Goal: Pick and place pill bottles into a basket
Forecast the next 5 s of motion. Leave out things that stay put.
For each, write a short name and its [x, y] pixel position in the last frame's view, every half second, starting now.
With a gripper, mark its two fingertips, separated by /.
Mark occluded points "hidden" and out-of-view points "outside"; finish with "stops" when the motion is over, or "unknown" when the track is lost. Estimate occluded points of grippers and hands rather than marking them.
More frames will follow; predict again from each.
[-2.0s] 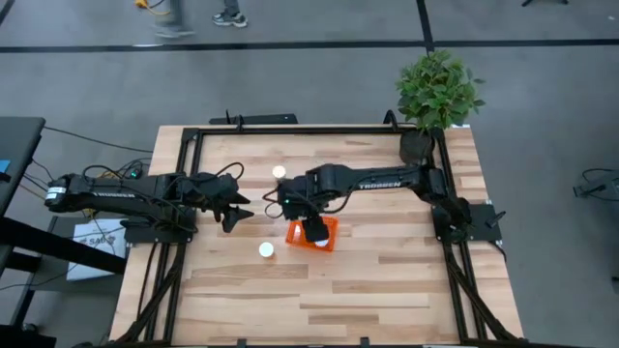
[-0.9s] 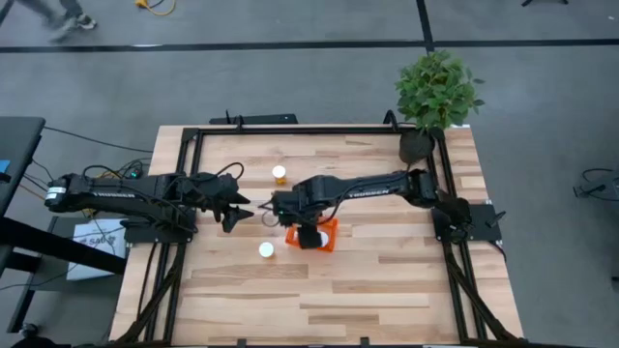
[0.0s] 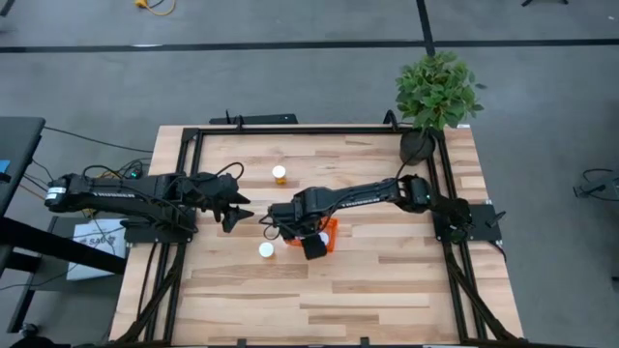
robot's left gripper: [251, 203]/[254, 214] [251, 203]/[254, 214] [251, 203]/[254, 214] [251, 203]/[254, 214] [254, 190]/[259, 200] [271, 194]/[271, 207] [272, 189]/[271, 204] [269, 190]/[270, 203] [265, 215]/[261, 229] [264, 227]/[257, 241] [266, 231]/[258, 245]
robot's right gripper: [308, 243]/[304, 231] [308, 245]/[303, 229] [307, 240]/[303, 224] [308, 207]/[308, 190] [312, 169]/[318, 150] [315, 175]/[319, 156] [343, 185]/[347, 169] [351, 179]/[357, 163] [351, 178]/[357, 162] [351, 179]/[357, 163] [356, 186]/[361, 170]

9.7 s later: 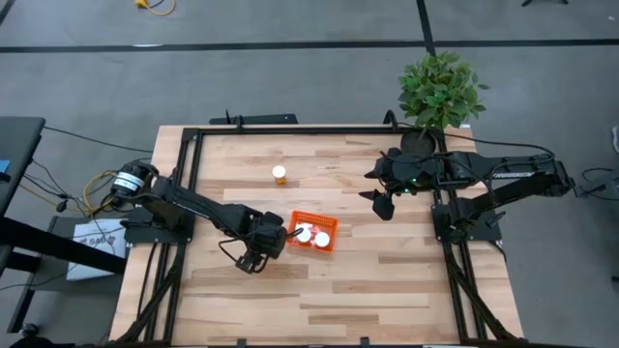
robot's left gripper: [272, 245]/[264, 258] [272, 247]/[265, 258] [272, 239]/[265, 250] [279, 219]/[272, 231] [290, 202]/[284, 214] [296, 204]/[290, 216] [300, 210]/[294, 221] [301, 211]/[295, 222] stops
robot's right gripper: [360, 194]/[365, 177] [360, 194]/[365, 177] [359, 193]/[364, 177] [359, 193]/[364, 177] [365, 184]/[371, 168] [379, 172]/[385, 157] stops

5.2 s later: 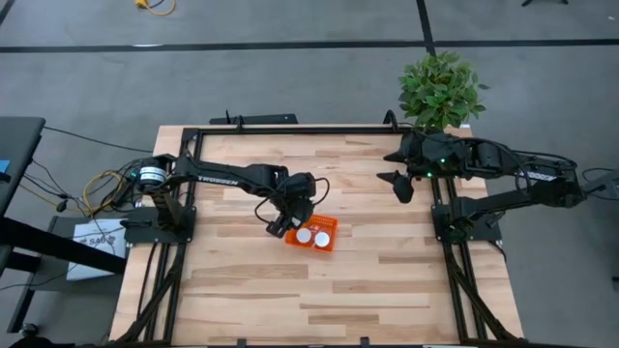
robot's left gripper: [304, 216]/[297, 228] [306, 217]/[298, 229] [307, 218]/[299, 230] [305, 218]/[298, 230] [305, 217]/[297, 231] [305, 204]/[298, 219] [288, 179]/[284, 195] [282, 178]/[278, 193] [277, 167]/[276, 183] [281, 156]/[282, 174] [276, 156]/[276, 173]
robot's right gripper: [377, 174]/[384, 159] [378, 176]/[384, 161] [378, 178]/[383, 163] [378, 178]/[383, 163] [378, 178]/[383, 163] [378, 178]/[383, 163] [376, 173]/[382, 158] [375, 162]/[383, 147] [369, 152]/[377, 137] [363, 137]/[372, 122] [364, 135]/[373, 120]

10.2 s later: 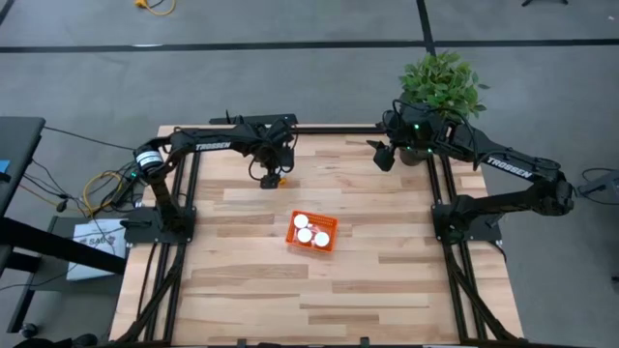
white-capped pill bottle: [280, 175] [280, 175] [280, 175] [280, 175] [282, 173] [295, 163] [309, 172] [319, 188] [321, 203] [319, 214] [317, 219]
robot's left gripper: [282, 165]/[280, 181] [282, 167]/[280, 183] [281, 167]/[280, 183] [281, 171]/[280, 182] [283, 166]/[282, 177] [293, 158]/[292, 170] [310, 157]/[310, 170] [318, 177]/[316, 191] [325, 198]/[322, 212] [320, 207]/[316, 220] [319, 216]/[316, 228]

